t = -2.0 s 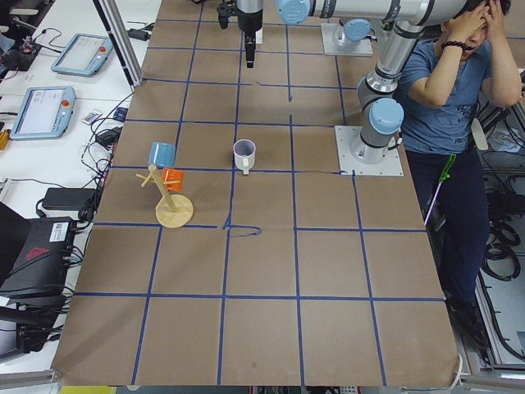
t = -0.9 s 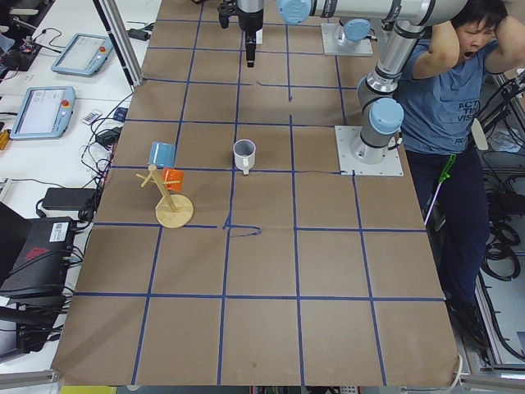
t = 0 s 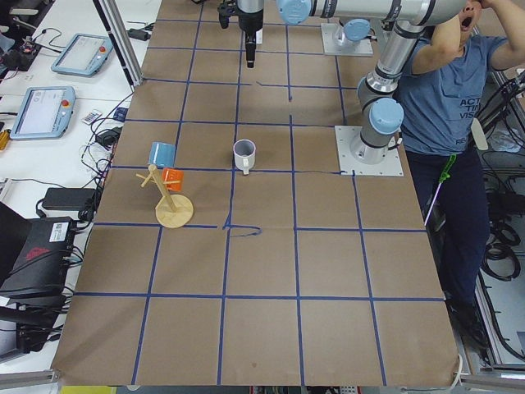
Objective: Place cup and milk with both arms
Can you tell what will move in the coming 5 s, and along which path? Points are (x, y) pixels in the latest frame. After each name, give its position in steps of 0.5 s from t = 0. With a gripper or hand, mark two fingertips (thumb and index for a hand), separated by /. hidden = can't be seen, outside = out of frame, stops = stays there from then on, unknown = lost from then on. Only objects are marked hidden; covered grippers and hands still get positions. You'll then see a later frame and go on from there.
white mug: (244, 155) (244, 155) (244, 155) (244, 155) (244, 155) (244, 155) (244, 155) (243, 155) (240, 154) (236, 147) (236, 121)
robot's left gripper: (251, 68)/(251, 52) (251, 69)/(251, 52) (251, 69)/(251, 52) (251, 69)/(251, 53) (250, 84)/(248, 66) (251, 115)/(251, 97) (245, 141)/(249, 124) (243, 149)/(247, 135) (243, 144)/(244, 143) (238, 132)/(238, 131) (236, 100)/(237, 100)

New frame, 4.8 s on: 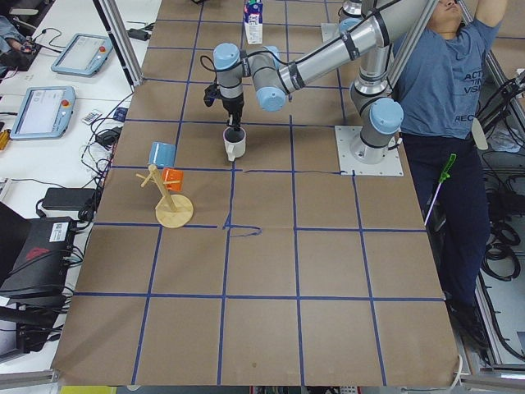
white mug: (235, 143) (238, 102) (254, 89) (269, 76) stops
blue and white milk carton: (253, 22) (253, 22) (253, 22) (253, 22) (253, 22) (253, 22) (249, 24) (249, 30) (258, 41) (264, 50) (266, 53)
hand on the left: outside outside outside (518, 135)/(520, 144) (486, 160)/(485, 169) (451, 187)/(447, 195) (454, 180)/(451, 189) (455, 176)/(454, 185) stops
robot's left gripper: (235, 116)/(235, 116) (242, 87)/(242, 86) (257, 71)/(257, 71) (271, 64)/(271, 64) (270, 68)/(269, 61) (251, 60)/(251, 47) (244, 57)/(246, 42) (247, 62)/(247, 46) (246, 67)/(246, 51) stops
robot's right gripper: outside outside (253, 8)/outside (255, 13)/(254, 3) (255, 14)/(254, 5) (254, 12)/(254, 8) (248, 8)/(248, 4) (250, 19)/(251, 15) (261, 34)/(261, 30) (267, 41)/(266, 37) (268, 44)/(268, 40)

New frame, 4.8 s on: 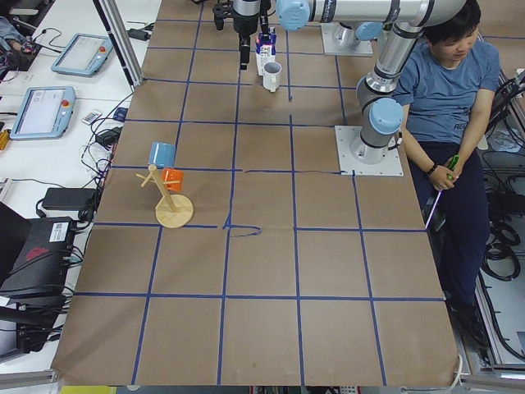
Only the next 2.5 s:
robot's right gripper: (267, 43)/(267, 39) (268, 44)/(268, 40) (265, 41)/(265, 31) (251, 18)/(252, 7) outside outside

